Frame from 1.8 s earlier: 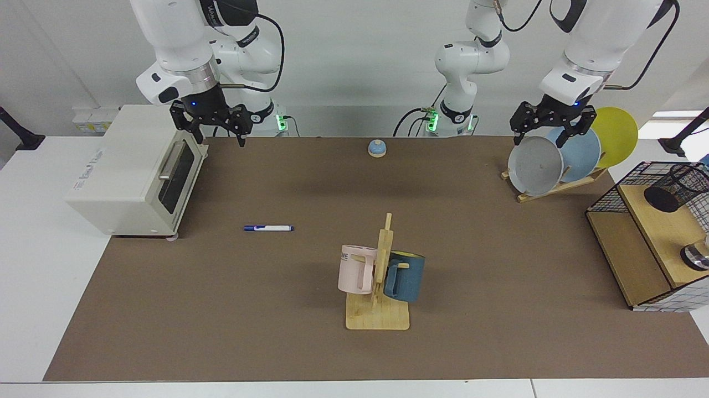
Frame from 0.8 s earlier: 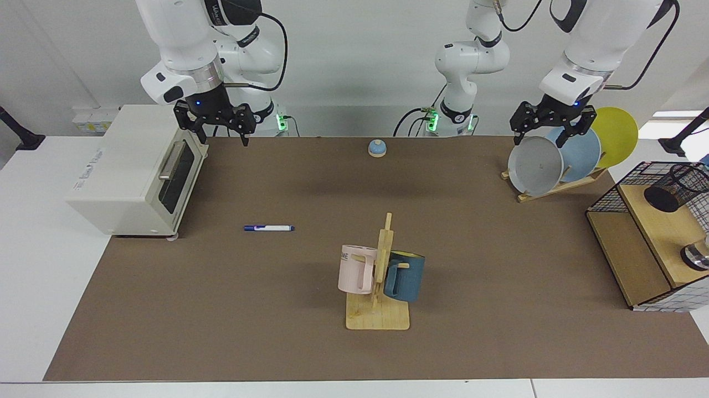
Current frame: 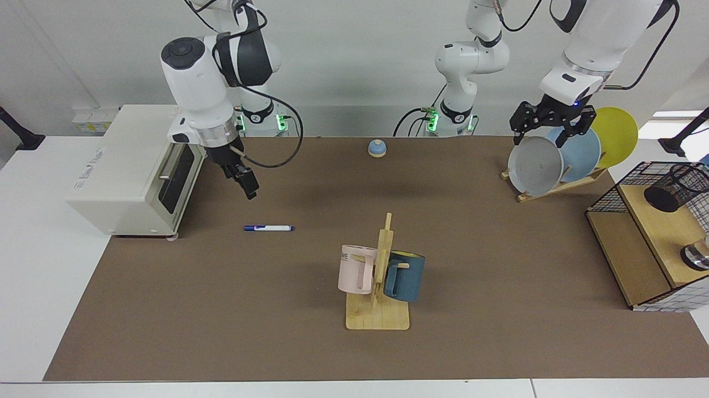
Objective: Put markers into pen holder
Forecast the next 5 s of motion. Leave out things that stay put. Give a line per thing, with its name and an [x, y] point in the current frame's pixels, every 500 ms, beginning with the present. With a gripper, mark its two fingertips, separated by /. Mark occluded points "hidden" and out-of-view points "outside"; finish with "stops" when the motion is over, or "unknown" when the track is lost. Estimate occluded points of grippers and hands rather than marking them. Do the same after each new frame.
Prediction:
white marker with blue cap: [268, 228] [268, 228] [268, 228] [268, 228] [268, 225] [276, 214] [296, 186] [337, 150] [370, 137] [385, 138] [388, 140]
robot's left gripper: [517, 143]/[557, 146] [517, 143]/[556, 145] [515, 143]/[555, 145] [515, 143]/[554, 145] [514, 143]/[554, 145] [514, 143]/[554, 145] [513, 143]/[553, 145] [513, 140]/[553, 148] [507, 131]/[535, 155] [444, 118]/[460, 144] [409, 126]/[420, 150]
robot's right gripper: [233, 179]/[252, 198] [246, 205]/[250, 230] [248, 213]/[247, 238] [255, 213]/[256, 238] [258, 223]/[258, 232] [258, 224]/[258, 228] [285, 187]/[285, 191] [325, 149]/[325, 154] [359, 135]/[360, 139] [372, 140]/[373, 144] [375, 141]/[376, 145]

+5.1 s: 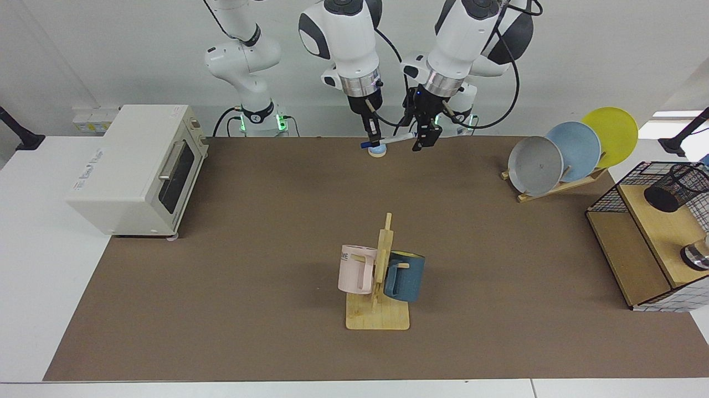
white marker with blue cap: [388, 140] [388, 140] [388, 140] [386, 141] [393, 143] [430, 151] [498, 157] [591, 146] [666, 131] hidden hidden
robot's left gripper: [403, 127]/[414, 150] [392, 131]/[399, 146] [391, 132]/[398, 145] [394, 137]/[397, 142] [398, 138]/[400, 143] [421, 144]/[424, 148] [503, 148]/[509, 151] [607, 130]/[614, 133] [692, 106]/[700, 109] outside outside
robot's right gripper: [375, 141]/[376, 145] [374, 142]/[375, 146] [374, 142]/[375, 146] [374, 142]/[375, 146] [364, 143]/[367, 155] [306, 149]/[325, 169] [256, 151]/[291, 154] [237, 155]/[274, 154] [223, 142]/[263, 138] [216, 145]/[256, 142] [210, 143]/[248, 148]

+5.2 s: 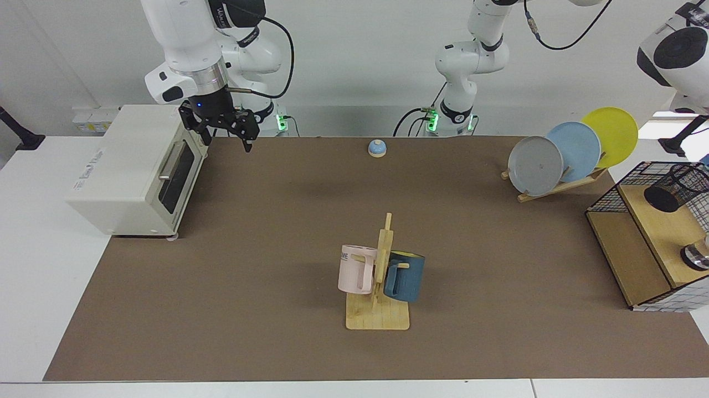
white marker with blue cap: hidden hidden [701, 163] [696, 166] [688, 173] [681, 181] stops
robot's left gripper: outside outside outside outside outside [699, 170]/[702, 176] [695, 171]/[700, 178] [694, 162]/[708, 182] outside [702, 134]/outside [637, 128]/[679, 147]

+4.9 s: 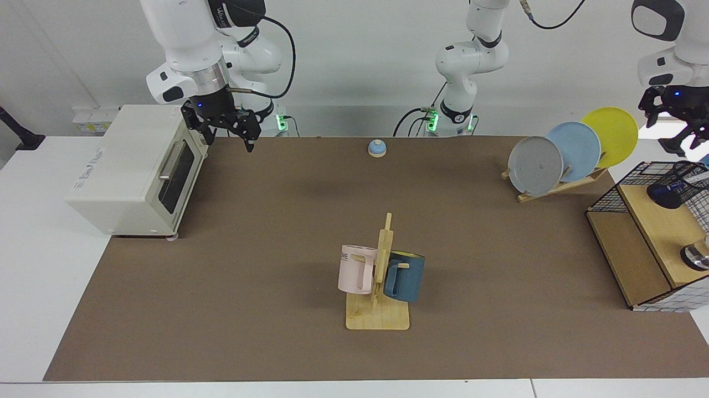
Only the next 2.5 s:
robot's left gripper: [652, 127]/[693, 146] [588, 133]/[631, 147] [552, 136]/[594, 142] [528, 138]/[569, 143] stops

